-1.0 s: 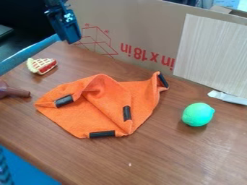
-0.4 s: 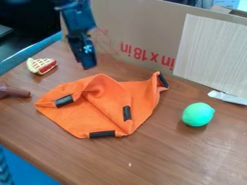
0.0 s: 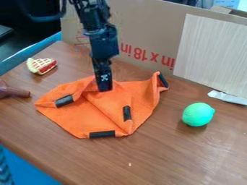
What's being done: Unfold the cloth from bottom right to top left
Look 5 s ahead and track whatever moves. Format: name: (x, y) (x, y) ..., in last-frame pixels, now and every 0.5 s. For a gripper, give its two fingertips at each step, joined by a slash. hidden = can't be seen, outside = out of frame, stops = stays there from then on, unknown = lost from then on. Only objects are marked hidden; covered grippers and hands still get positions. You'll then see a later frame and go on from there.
orange cloth with black tabs: (104, 105) (104, 105) (104, 105) (104, 105) (103, 105) (101, 105) (97, 107) (90, 112) (86, 112) (87, 104) (88, 98)
black robot gripper: (105, 90)/(102, 82) (111, 99)/(116, 87) (119, 107)/(129, 94) (124, 115)/(134, 103) (121, 119)/(131, 109) (116, 122)/(124, 113) (113, 121)/(120, 115) (112, 116)/(117, 112) (108, 93)/(112, 91) (95, 65)/(99, 63) (80, 51)/(83, 49)

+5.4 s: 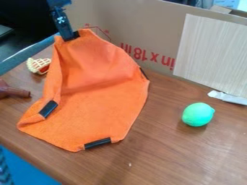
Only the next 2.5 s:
orange cloth with black tabs: (88, 93) (86, 93) (86, 101) (86, 102) stops
black robot gripper: (68, 40)/(71, 38) (63, 41)/(66, 39) (63, 38)/(57, 35) (68, 36)/(58, 35) (77, 17)/(63, 13) (78, 16)/(64, 12)

